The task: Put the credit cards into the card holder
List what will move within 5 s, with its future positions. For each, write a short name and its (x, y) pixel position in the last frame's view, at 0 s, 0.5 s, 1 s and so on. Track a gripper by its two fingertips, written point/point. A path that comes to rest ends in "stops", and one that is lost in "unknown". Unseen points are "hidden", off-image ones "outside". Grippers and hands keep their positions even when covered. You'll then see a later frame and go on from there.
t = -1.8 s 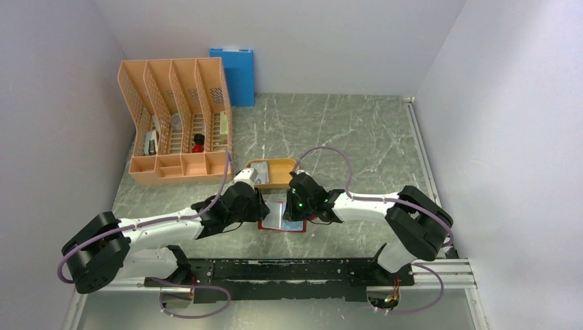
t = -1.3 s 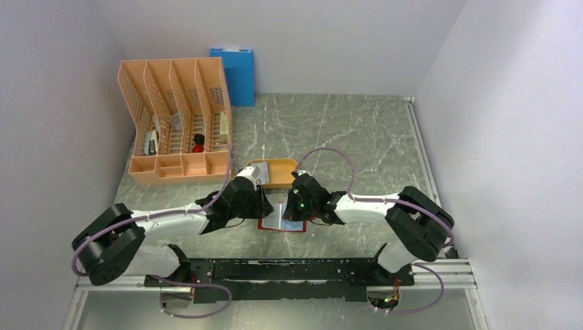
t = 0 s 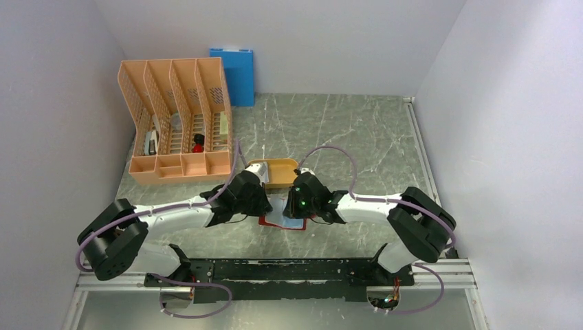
robot's left gripper: (271, 208)/(271, 208) (264, 200)/(274, 201) (273, 209)/(274, 209) (270, 210)/(271, 210) (258, 189)/(266, 190) (240, 193)/(255, 193) (273, 205)/(282, 207) (283, 213)/(291, 215) stops
robot's right gripper: (285, 213)/(289, 213) (288, 212)/(292, 212) (291, 215)/(295, 214) (289, 206)/(294, 206) (284, 185)/(292, 185) (276, 177)/(288, 178) (304, 209)/(312, 209) (309, 215)/(314, 216) (312, 222)/(316, 223) (309, 225)/(315, 225) (307, 224)/(314, 224)

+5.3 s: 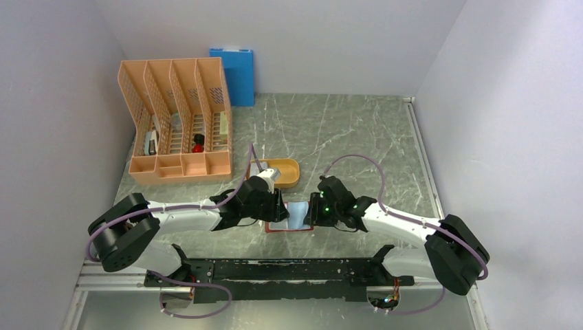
robot's right gripper: (304, 222)/(313, 222) (299, 215)/(308, 215) (296, 215)/(304, 215) (294, 214)/(298, 214) (294, 213)/(298, 214) (292, 203)/(302, 207) (292, 207)/(295, 209) (293, 206)/(294, 206) (286, 203)/(288, 204) (281, 201)/(288, 204) (281, 201)/(288, 204)

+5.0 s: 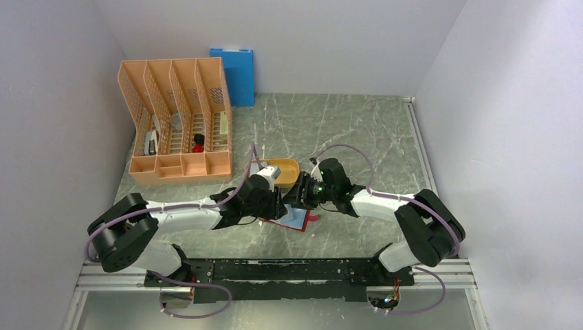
robot's left gripper: (280, 210)/(287, 212) (282, 213)/(283, 213) (282, 213)/(282, 213) (281, 213)/(281, 213) (280, 211)/(284, 212) (291, 203)/(302, 208) (286, 210)/(292, 213) (289, 211)/(289, 211) stops
robot's right gripper: (281, 201)/(288, 204) (282, 201)/(289, 204) (286, 202)/(292, 206) (293, 210)/(298, 212) (298, 211)/(305, 213) (310, 204)/(318, 207) (311, 206)/(319, 209) (308, 212)/(315, 214) (296, 212)/(300, 212) stops

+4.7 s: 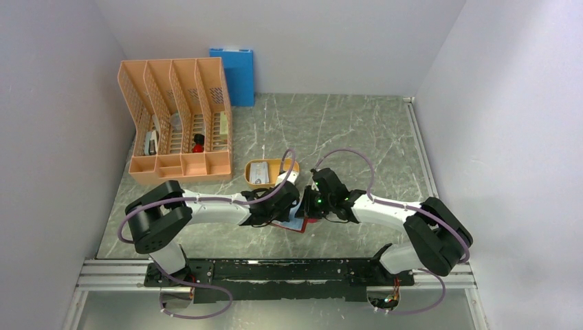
robot's right gripper: (295, 215)/(297, 216) (296, 214)/(299, 214) (297, 215)/(300, 215) (297, 216)/(301, 216) (300, 216)/(304, 216) (296, 215)/(302, 216) (298, 212)/(304, 213) (295, 213)/(302, 215) (289, 212)/(297, 213) (285, 210)/(294, 211) (283, 212)/(294, 213)

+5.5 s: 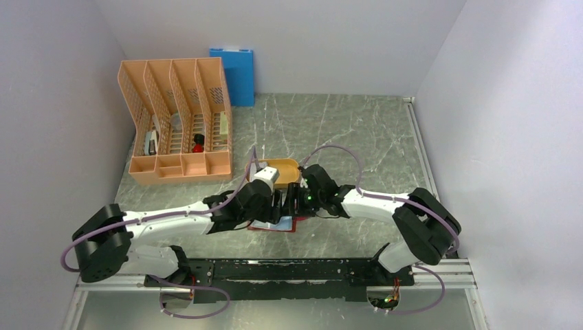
robot's left gripper: (269, 208)/(283, 213) (264, 203)/(278, 208) (258, 207)/(271, 210) (257, 214)/(267, 217) (256, 214)/(263, 216) (258, 214)/(262, 215) (266, 214)/(267, 215) (255, 192)/(268, 194) (230, 194)/(245, 193) stops
robot's right gripper: (280, 213)/(292, 214) (272, 204)/(284, 206) (274, 204)/(284, 205) (285, 211)/(290, 211) (284, 212)/(290, 212) (278, 210)/(285, 210) (291, 217)/(293, 217) (272, 177)/(286, 177) (258, 168)/(276, 171) (259, 171)/(274, 172) (265, 170)/(270, 171)

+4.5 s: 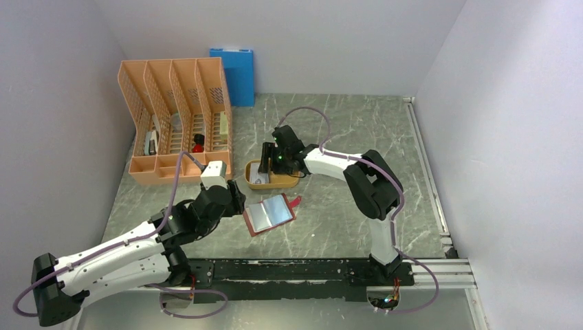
grey credit card: (260, 172) (260, 172) (260, 172) (260, 172) (260, 172) (260, 172) (263, 172) (264, 171) (265, 171) (266, 170) (271, 168)
robot's left gripper: (229, 196)/(244, 195) (229, 197)/(244, 197) (236, 192)/(249, 191) (253, 170)/(265, 167) (251, 170)/(264, 167) (250, 173)/(262, 170) (256, 172)/(266, 170) (253, 167)/(264, 164) (251, 170)/(262, 167) stops
robot's right gripper: (259, 171)/(274, 172) (265, 170)/(270, 171) (269, 172)/(277, 173) (268, 169)/(277, 171) (270, 172)/(279, 174) (270, 173)/(280, 175) (268, 173)/(278, 175) (266, 171)/(276, 173) (267, 171)/(272, 172) (272, 171)/(274, 171) (275, 170)/(276, 170)

